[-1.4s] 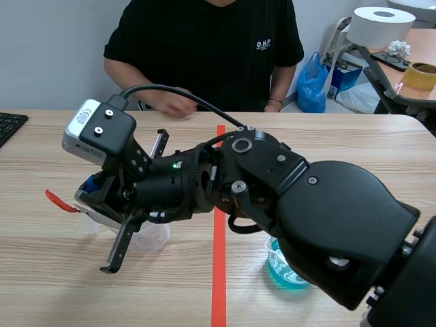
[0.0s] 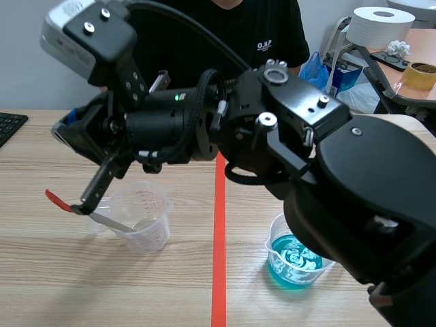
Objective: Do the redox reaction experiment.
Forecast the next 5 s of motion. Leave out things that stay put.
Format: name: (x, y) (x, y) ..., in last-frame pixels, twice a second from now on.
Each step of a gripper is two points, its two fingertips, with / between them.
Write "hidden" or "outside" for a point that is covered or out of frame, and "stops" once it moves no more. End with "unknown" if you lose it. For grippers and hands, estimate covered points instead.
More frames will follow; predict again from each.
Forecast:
robot's right gripper: (59, 131)/(59, 131) outside outside outside outside outside (83, 200)/(146, 112) (99, 277)/(157, 177) (62, 263)/(125, 181) (48, 214)/(109, 150) (64, 196)/(104, 154)

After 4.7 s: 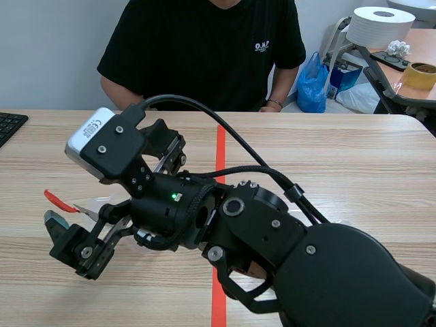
metal plate with red alligator clip: (94, 216) (100, 206) (105, 194) (102, 178) (156, 151) (211, 124) (266, 106) (324, 120) (332, 147) (330, 158) (330, 158)
robot's right gripper: (52, 209)/(110, 147) (70, 189)/(99, 159) (82, 172)/(84, 170) (77, 156)/(79, 154) (57, 54)/(59, 53) (151, 38)/(152, 37) (256, 50)/(257, 48) (335, 53)/(336, 52) (334, 99)/(335, 98) stops

